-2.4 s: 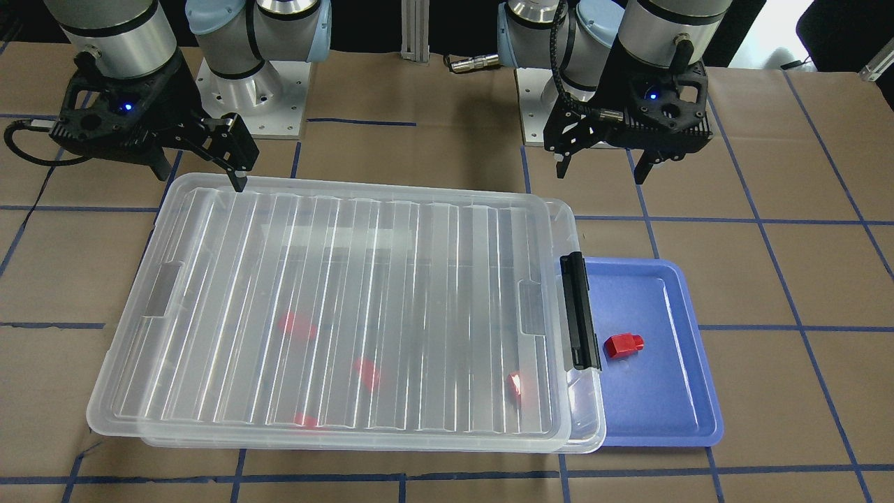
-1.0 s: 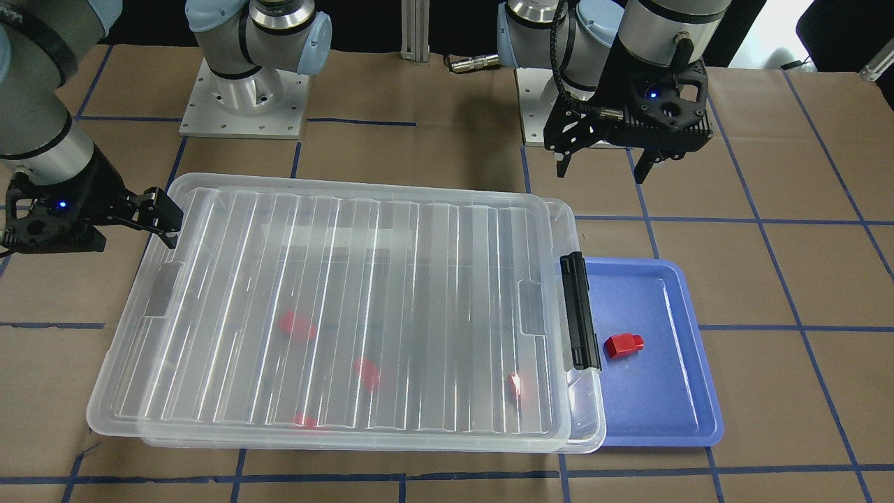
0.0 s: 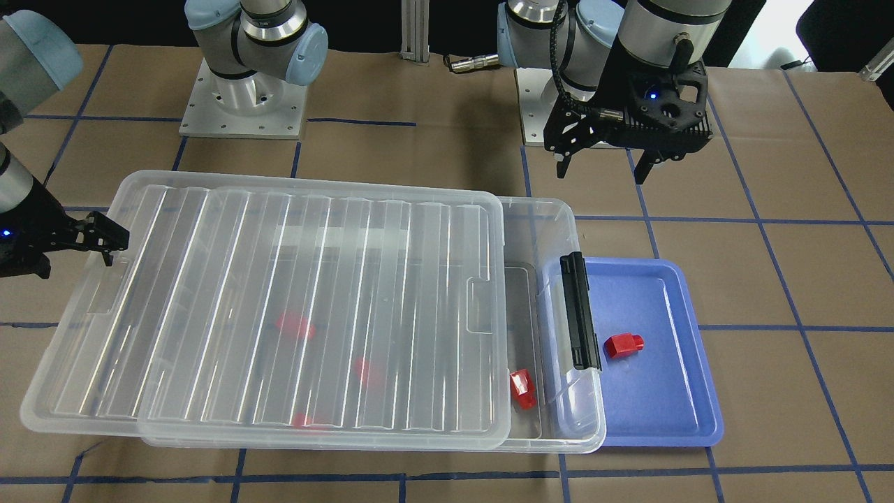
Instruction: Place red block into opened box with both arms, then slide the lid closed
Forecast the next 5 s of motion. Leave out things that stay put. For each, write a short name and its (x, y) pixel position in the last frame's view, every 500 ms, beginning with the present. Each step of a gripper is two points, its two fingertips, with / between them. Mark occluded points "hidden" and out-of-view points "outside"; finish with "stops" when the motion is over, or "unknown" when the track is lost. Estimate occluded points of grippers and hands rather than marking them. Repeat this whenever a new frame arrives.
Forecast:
clear plastic lid: (286, 309) (253, 301) (220, 294) (207, 291) stops
red block: (624, 344) (624, 344) (624, 344) (624, 344) (624, 344) (624, 344) (628, 340) (635, 333) (641, 327) (600, 323) (547, 319)
robot's left gripper: (633, 180)/(562, 174) (645, 189)/(574, 174) (692, 230)/(631, 191) (692, 310)/(650, 259) (678, 363)/(649, 314) (645, 374)/(625, 326) (631, 365)/(615, 319) (625, 356)/(618, 336) (642, 346)/(634, 326) (623, 294)/(611, 273) (533, 300)/(523, 281)
robot's right gripper: (116, 264)/(51, 273) (63, 264)/outside (17, 253)/outside (27, 225)/outside (99, 183)/(25, 171) (209, 173)/(138, 158) (228, 176)/(155, 164) (228, 178)/(154, 168) (228, 180)/(154, 170) (226, 179)/(152, 169) (223, 175)/(149, 165)

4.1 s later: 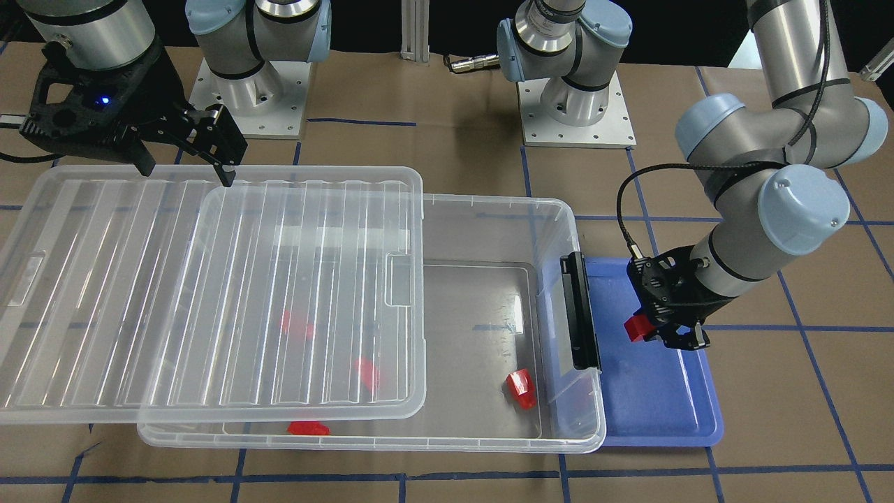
red block: (643, 326) (590, 322) (538, 318) (486, 315) (478, 323) stops
robot's left gripper: (645, 336)/(636, 316) (607, 290)/(596, 269) (521, 307)/(512, 288) (486, 324)/(479, 306) (484, 338)/(473, 308) (499, 333)/(478, 285) (551, 256)/(521, 203) (626, 215)/(570, 176) (649, 204)/(577, 190) stops
robot's right gripper: (227, 180)/(154, 170) (226, 179)/(152, 168) (223, 175)/(149, 164) (225, 175)/(151, 165) (225, 176)/(152, 165) (222, 176)/(147, 166) (105, 183)/(23, 181) outside outside (15, 228)/outside (37, 227)/outside

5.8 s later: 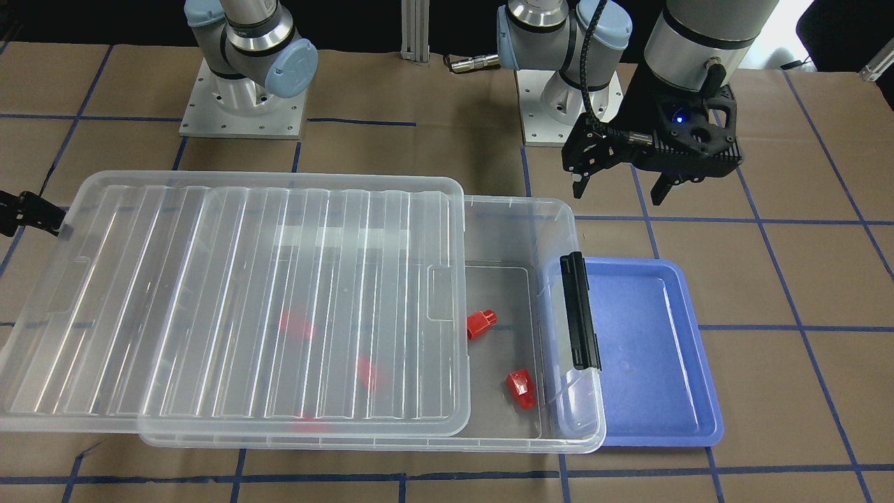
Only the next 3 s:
clear plastic lid: (253, 299) (286, 299) (318, 299) (342, 299) (360, 300) stops
robot's right gripper: (67, 235)/(16, 231) (95, 244)/(42, 240) (124, 250)/(71, 244) (157, 253)/(106, 244) (163, 252)/(107, 244) (108, 229)/(38, 223) (164, 184)/(90, 174)

